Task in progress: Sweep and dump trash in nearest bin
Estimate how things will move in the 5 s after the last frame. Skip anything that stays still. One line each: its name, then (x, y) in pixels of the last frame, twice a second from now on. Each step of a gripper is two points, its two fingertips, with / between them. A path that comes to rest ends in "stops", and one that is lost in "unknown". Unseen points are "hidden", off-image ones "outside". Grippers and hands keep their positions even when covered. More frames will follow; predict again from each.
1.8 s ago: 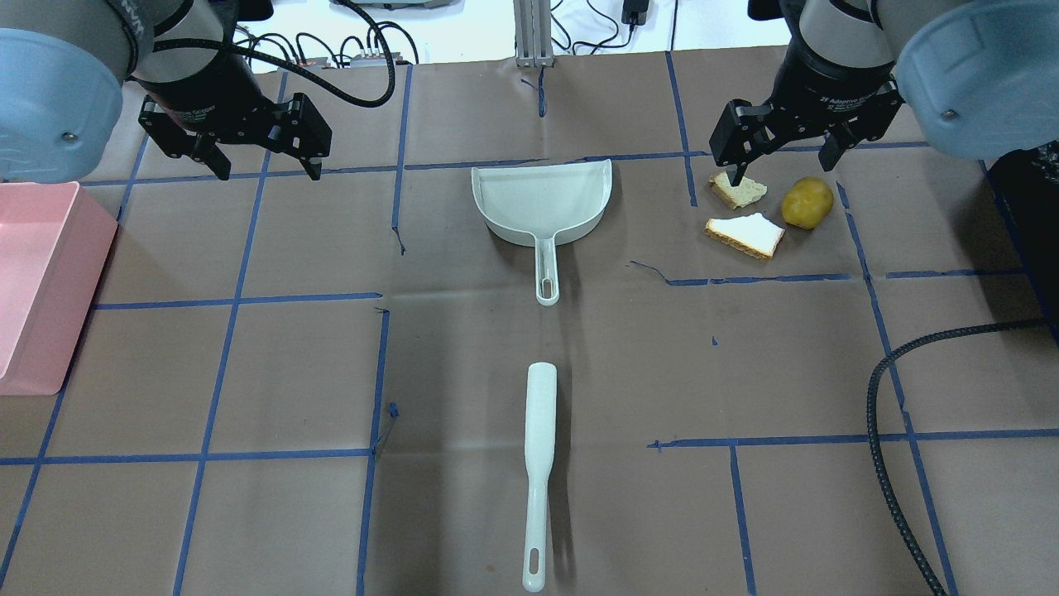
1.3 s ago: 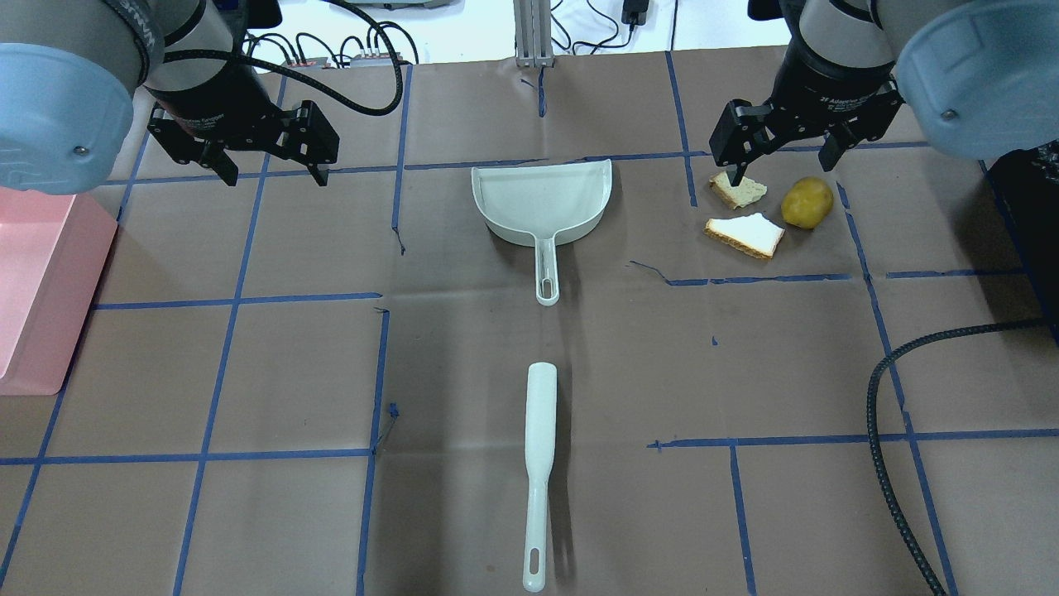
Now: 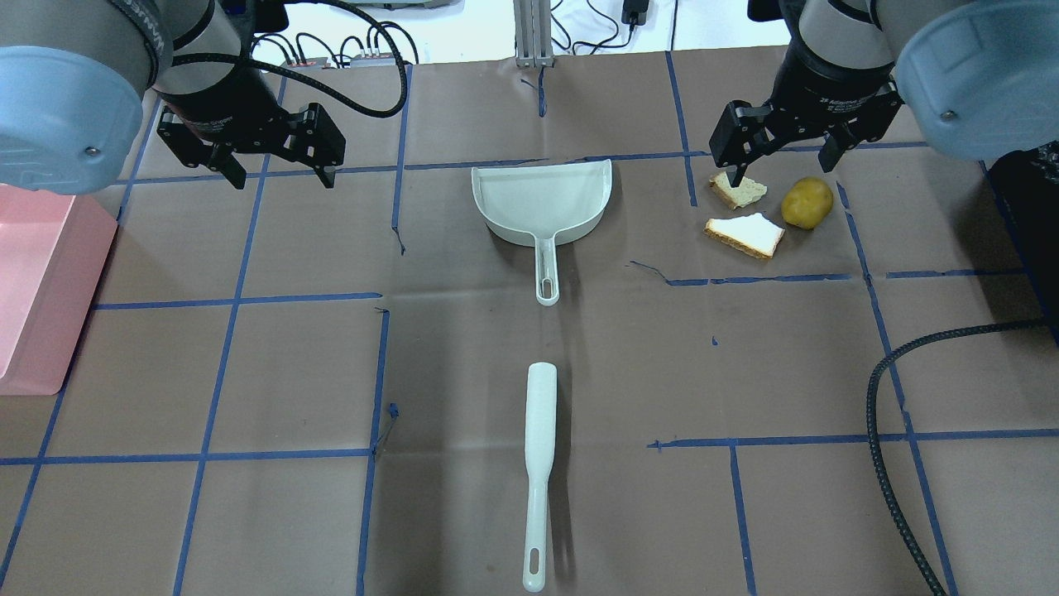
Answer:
robot's left gripper: (245, 182)/(327, 182) (289, 207)/(370, 205) (396, 274)/(474, 278) (424, 354)/(497, 357) (450, 418)/(523, 420) (488, 455)/(560, 454) (503, 486)/(573, 490) (505, 501)/(571, 503) (509, 507)/(566, 510) (522, 513)/(546, 514) (519, 517)/(538, 518)

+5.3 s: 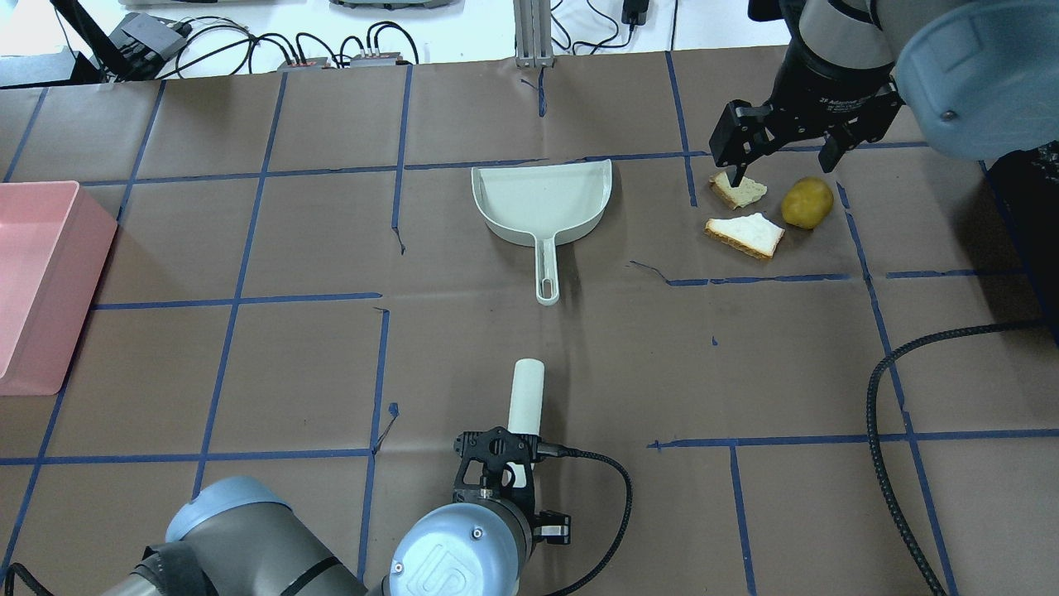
white hand brush: (518, 477) (430, 428) (363, 352) (314, 279) (273, 264) (268, 263) (268, 262) (268, 266) stops
robot's left gripper: (506, 514)/(527, 516) (419, 473)/(442, 473) (348, 401)/(373, 398) (304, 331)/(329, 327) (260, 315)/(285, 311) (259, 315)/(284, 310) (257, 313)/(281, 310) (256, 317)/(281, 314) (255, 315)/(280, 311) stops
robot's right gripper: (734, 180)/(819, 167) (733, 182)/(818, 169) (715, 173)/(797, 160) (626, 160)/(701, 144) (541, 186)/(608, 172) (516, 220)/(578, 210) (517, 241)/(575, 233) (520, 253)/(579, 249) (518, 257)/(577, 255) (525, 257)/(572, 255) (539, 252)/(560, 251)

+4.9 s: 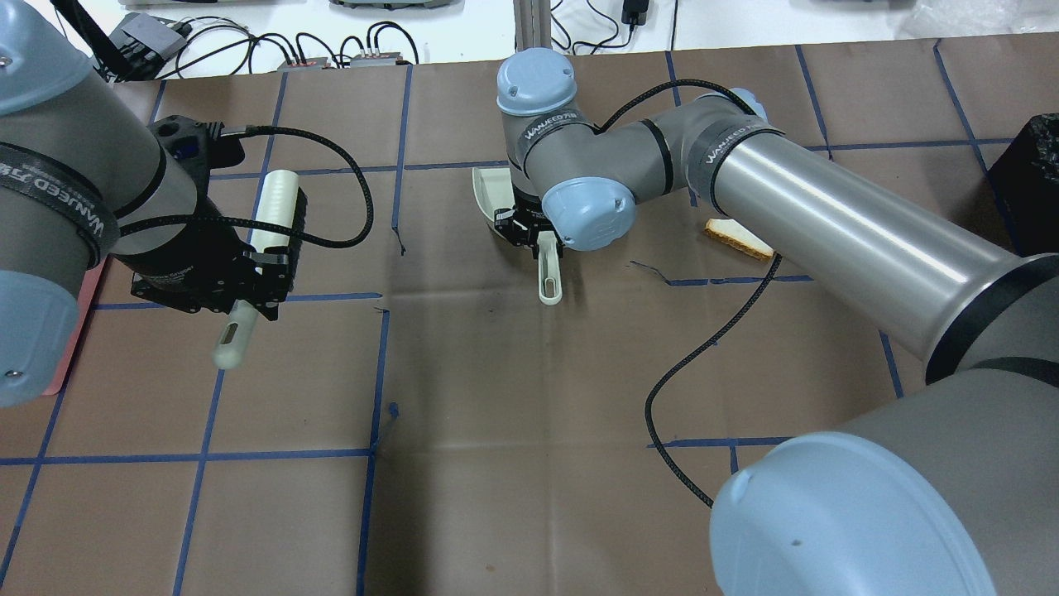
white hand brush: (260, 265) (260, 268) (260, 267) (261, 268) (262, 269) (263, 270) (275, 275) (314, 274) (433, 233) (555, 202) (625, 202)
pale green dustpan: (544, 212) (550, 195) (575, 176) (677, 162) (779, 148) (882, 134) (928, 146) (944, 161) (928, 172) (917, 178) (906, 182)
robot's left gripper: (248, 316)/(272, 313) (248, 320)/(273, 317) (247, 318)/(272, 315) (246, 319)/(271, 316) (247, 317)/(271, 314) (251, 320)/(276, 317) (261, 324)/(286, 322) (298, 322)/(321, 320) (410, 276)/(431, 278) (545, 251)/(564, 252) (648, 246)/(667, 245)
robot's right gripper: (537, 255)/(561, 254) (540, 241)/(561, 240) (579, 217)/(601, 214) (672, 186)/(695, 179) (824, 165)/(842, 152) (968, 155)/(976, 137) (1040, 147)/(1040, 126) (1047, 148)/(1043, 129) (1026, 157)/(1021, 138) (1013, 163)/(1008, 145) (996, 167)/(990, 150)

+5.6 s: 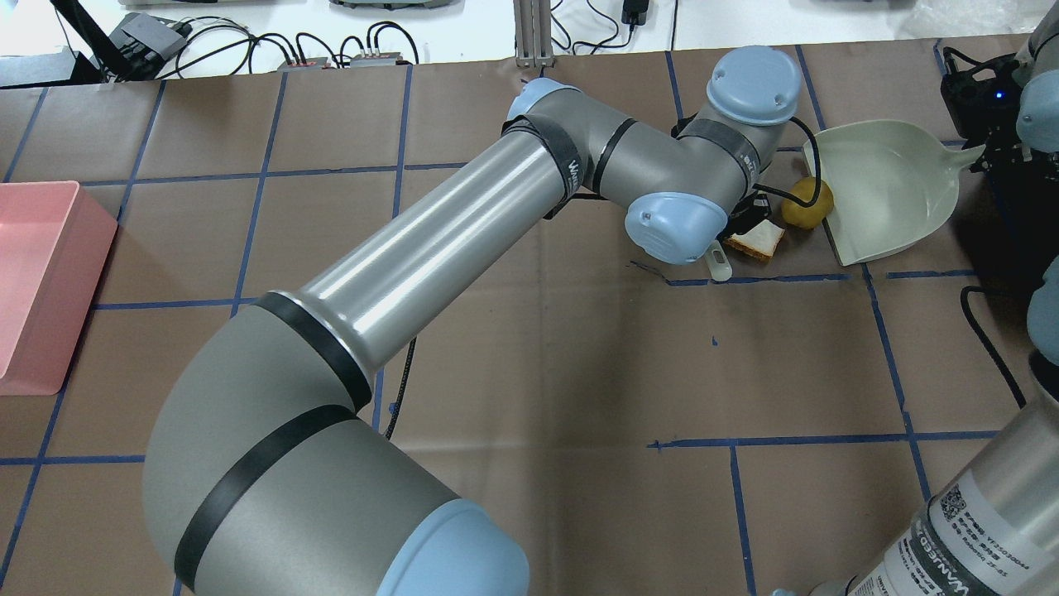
white hand brush: (703, 202) (711, 208) (728, 212) (760, 212) (792, 203) (827, 205) (839, 199) (765, 219) (754, 228) (784, 233) (817, 238)
large triangular bread slice: (745, 235) (745, 235) (758, 236) (781, 235) (798, 234) hidden hidden hidden hidden hidden hidden
yellow-brown potato: (806, 204) (806, 204) (807, 203) (809, 202) hidden hidden hidden (846, 215) (846, 215) (867, 214) (890, 212)
robot's left gripper: (692, 246)/(710, 243) (689, 253)/(706, 250) (706, 257)/(723, 254) (746, 258)/(763, 253) (792, 246)/(809, 239) (829, 248)/(847, 241) (854, 241)/(872, 231) (763, 267)/(780, 261) (719, 270)/(735, 266) (765, 271)/(781, 265) (824, 278)/(841, 271)

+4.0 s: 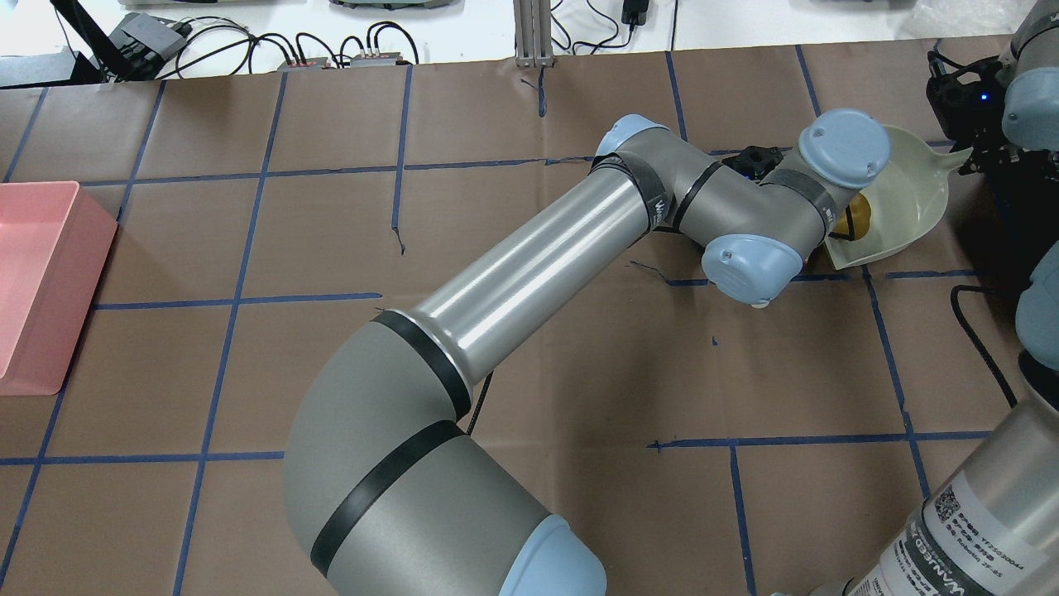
white hand brush: (753, 228) (786, 234) (819, 238) (856, 228) (890, 232) (885, 222) (828, 215) (751, 222) (663, 294) (572, 421) (537, 513)
pale green dustpan: (884, 192) (884, 192) (884, 192) (884, 192) (884, 192) (882, 193) (876, 192) (865, 189) (859, 175) (880, 161) (931, 158)
small bread piece: hidden hidden hidden hidden (832, 168) hidden hidden hidden (809, 154) (824, 139) (873, 134)
large triangular bread slice: hidden hidden hidden hidden hidden hidden (849, 228) (837, 226) (831, 211) (847, 199) (895, 197)
yellow-brown potato: (846, 215) (868, 214) (891, 211) (898, 202) hidden hidden hidden (880, 199) (882, 188) (904, 176) (958, 176)
robot's left gripper: (720, 269)/(735, 265) (768, 272)/(784, 266) (827, 277)/(844, 270) (867, 267)/(885, 259) (901, 273)/(920, 264) (913, 258)/(933, 248) (848, 233)/(868, 225) (755, 260)/(774, 255) (661, 347)/(681, 343) (571, 461)/(592, 457) (534, 560)/(556, 555)
robot's right gripper: (969, 169)/(961, 152) (968, 169)/(961, 152) (968, 170)/(960, 153) (967, 170)/(959, 153) (968, 170)/(960, 153) (966, 171)/(959, 154) (955, 177)/(947, 160) (943, 178)/(936, 161) (946, 165)/(939, 147) (972, 151)/(966, 131) (1033, 154)/(1027, 133)

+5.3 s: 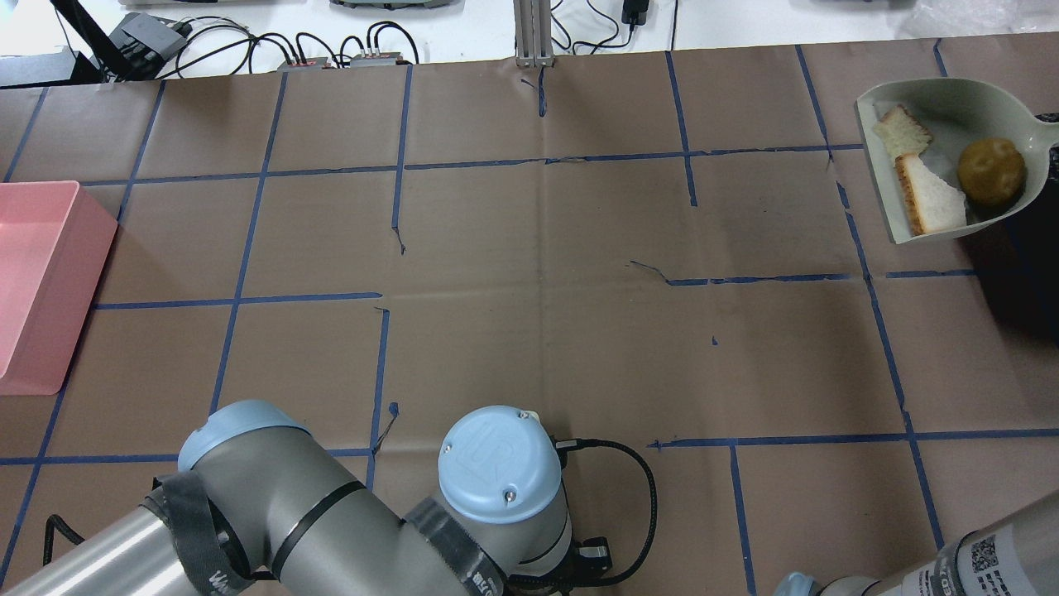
white hand brush: (533, 530) (536, 545) (536, 550) (538, 549) (545, 550) (552, 550) (550, 551) stops
pale green dustpan: (965, 157) (1042, 162) (1057, 171) hidden hidden hidden hidden hidden hidden hidden hidden
small bread piece: (902, 132) (988, 137) (1057, 142) hidden hidden hidden hidden hidden hidden hidden hidden
large triangular bread slice: (927, 197) (1017, 204) hidden hidden hidden hidden hidden hidden hidden hidden hidden
robot's left gripper: (540, 592)/(562, 588) outside outside outside outside outside outside outside outside (511, 527)/(583, 536) (418, 420)/(495, 428)

